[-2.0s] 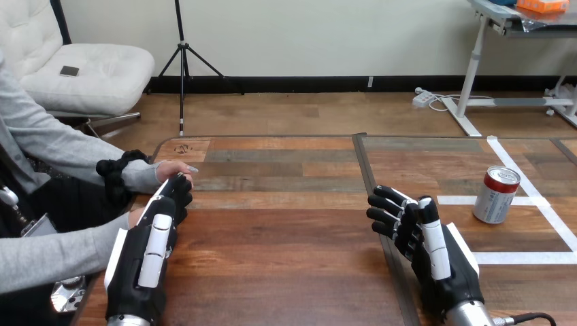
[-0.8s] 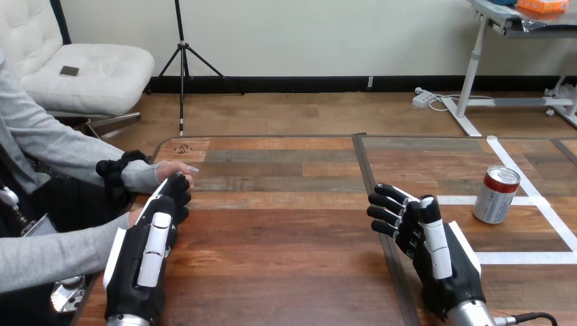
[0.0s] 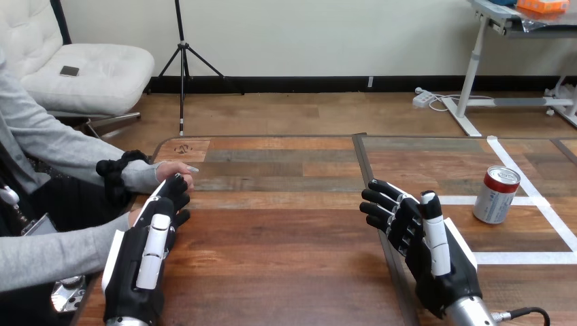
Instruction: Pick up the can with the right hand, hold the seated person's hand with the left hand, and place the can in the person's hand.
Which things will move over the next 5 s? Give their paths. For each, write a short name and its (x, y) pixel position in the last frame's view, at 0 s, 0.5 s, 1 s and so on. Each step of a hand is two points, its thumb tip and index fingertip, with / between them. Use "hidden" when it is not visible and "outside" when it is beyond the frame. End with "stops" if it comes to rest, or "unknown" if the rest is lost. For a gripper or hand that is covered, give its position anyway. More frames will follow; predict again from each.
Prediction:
left robot hand: (165, 202)/(181, 176) (165, 202)/(181, 176) (167, 203)/(181, 177) (169, 203)/(180, 178) (171, 203)/(181, 178) (173, 203)/(182, 180) (176, 204)/(185, 181) stops
right robot hand: (429, 194)/(371, 184) (445, 176)/(385, 168) (475, 140)/(417, 130) (502, 97)/(442, 88) (518, 70)/(459, 68) (542, 60)/(493, 64) (564, 61)/(534, 72) (560, 71)/(558, 83) (549, 83)/(576, 95) (521, 107)/(574, 108) (499, 128)/(565, 117)

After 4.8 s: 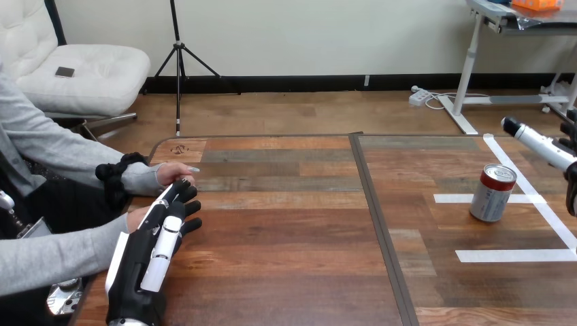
silver and red drink can: (492, 193) (492, 193) (492, 193) (479, 192) (469, 191) (463, 191) (459, 193) (455, 195) (451, 197) (446, 199) (444, 200)
right robot hand: (505, 122)/(569, 113) (490, 137)/(559, 122) (480, 147)/(548, 129) (463, 156)/(525, 136) (451, 162)/(511, 141) (442, 169)/(501, 145) (437, 176)/(497, 149) (434, 183)/(494, 156) (431, 188)/(490, 160) (428, 191)/(486, 162) (424, 194)/(481, 163)

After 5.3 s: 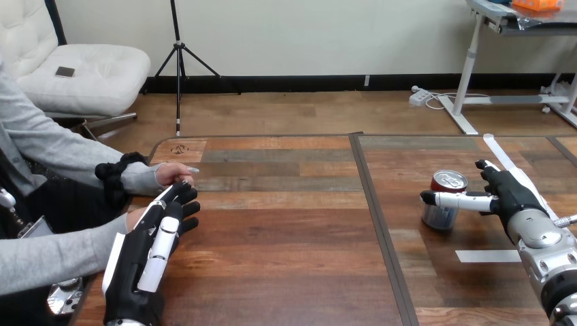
silver and red drink can: (444, 200) (444, 200) (444, 200) (444, 200) (444, 200) (440, 204) (438, 207) (437, 209) (435, 209) stops
left robot hand: (175, 205)/(188, 184) (176, 205)/(190, 185) (176, 205)/(191, 185) (175, 205)/(192, 186) (175, 205)/(192, 186) (175, 205)/(194, 186) (174, 205)/(195, 187) (173, 205)/(196, 189) (171, 205)/(197, 191) stops
right robot hand: (422, 195)/(477, 164) (420, 195)/(477, 164) (418, 196)/(474, 165) (417, 199)/(464, 161) (417, 199)/(446, 166) (421, 195)/(443, 171) (420, 195)/(441, 175) (419, 195)/(441, 176) (416, 196)/(439, 176) (414, 197)/(436, 177) (411, 195)/(433, 175)
human hand on the left: (197, 170)/(188, 183) (197, 170)/(188, 184) (197, 170)/(188, 184) (197, 170)/(187, 185) (197, 170)/(187, 185) (197, 170)/(186, 185) (197, 170)/(184, 186) (197, 170)/(182, 188) (197, 170)/(180, 189) stops

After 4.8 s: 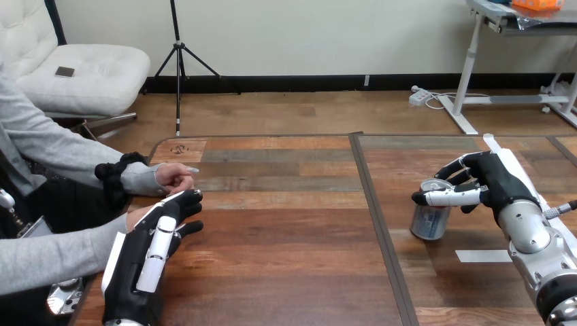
silver and red drink can: (433, 209) (429, 206) (427, 204) (425, 201) stops
left robot hand: (171, 205)/(200, 193) (173, 205)/(201, 194) (185, 208)/(196, 179) (198, 211)/(191, 164) (210, 213)/(186, 150) (193, 211)/(169, 139) (176, 209)/(153, 128) (172, 224)/(154, 145) (170, 249)/(162, 173) (165, 277)/(167, 198) (156, 289)/(165, 209)
right robot hand: (413, 196)/(435, 176) (409, 194)/(432, 173) (408, 192)/(430, 170) (406, 191)/(428, 167) (405, 189)/(426, 165) stops
human hand on the right: (172, 204)/(170, 219) (174, 203)/(171, 218) (176, 202)/(173, 217) (177, 202)/(174, 216) (179, 202)/(176, 215) (186, 207)/(183, 219) (193, 212)/(191, 222) (200, 217)/(197, 227) (205, 218)/(201, 230) stops

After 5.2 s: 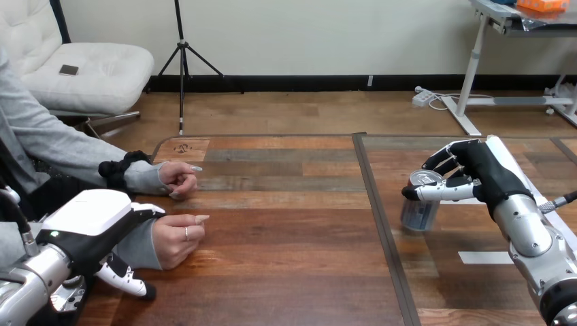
left robot hand: (152, 294)/(164, 213) (150, 293)/(162, 213) (144, 289)/(155, 212) (136, 282)/(144, 210) (128, 279)/(136, 208) (125, 278)/(135, 210) (129, 280)/(139, 213) (136, 274)/(143, 217) (142, 264)/(144, 219) (144, 261)/(144, 217) (146, 258)/(145, 214)
human hand on the right: (207, 217)/(202, 230) (210, 218)/(204, 230) (215, 222)/(208, 233) (222, 228)/(213, 238) (226, 231)/(216, 242) (228, 232)/(217, 244) (230, 233)/(219, 244) (231, 235)/(221, 247) stops

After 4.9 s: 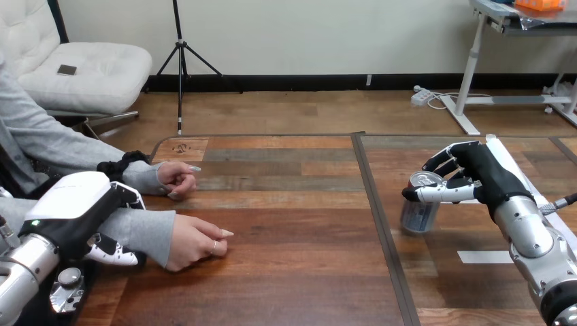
silver and red drink can: (421, 203) (421, 203) (421, 203) (421, 203) (419, 199) (415, 194) (410, 187) (398, 180) (378, 178) (357, 178) (343, 175)
left robot hand: (145, 258)/(144, 214) (147, 258)/(147, 212) (152, 251)/(151, 202) (158, 236)/(154, 186) (163, 220)/(157, 169) (169, 206)/(160, 156) (176, 201)/(166, 151) (186, 204)/(175, 155) (201, 208)/(188, 160) (218, 213)/(203, 165) (226, 216)/(211, 168)
right robot hand: (403, 194)/(423, 168) (403, 194)/(423, 168) (403, 194)/(423, 168) (403, 194)/(423, 168) (402, 191)/(421, 166) (398, 186)/(417, 160) (393, 180)/(412, 153) (381, 174)/(400, 146) (361, 172)/(380, 144) (342, 173)/(359, 144) (328, 171)/(344, 141)
human hand on the right: (232, 233)/(224, 249) (235, 236)/(227, 251) (241, 227)/(234, 240) (247, 205)/(246, 218) (253, 173)/(271, 202) (256, 150)/(284, 196) (261, 148)/(289, 195) (269, 155)/(297, 201) (280, 159)/(309, 202) (292, 161)/(324, 201) (296, 164)/(329, 204)

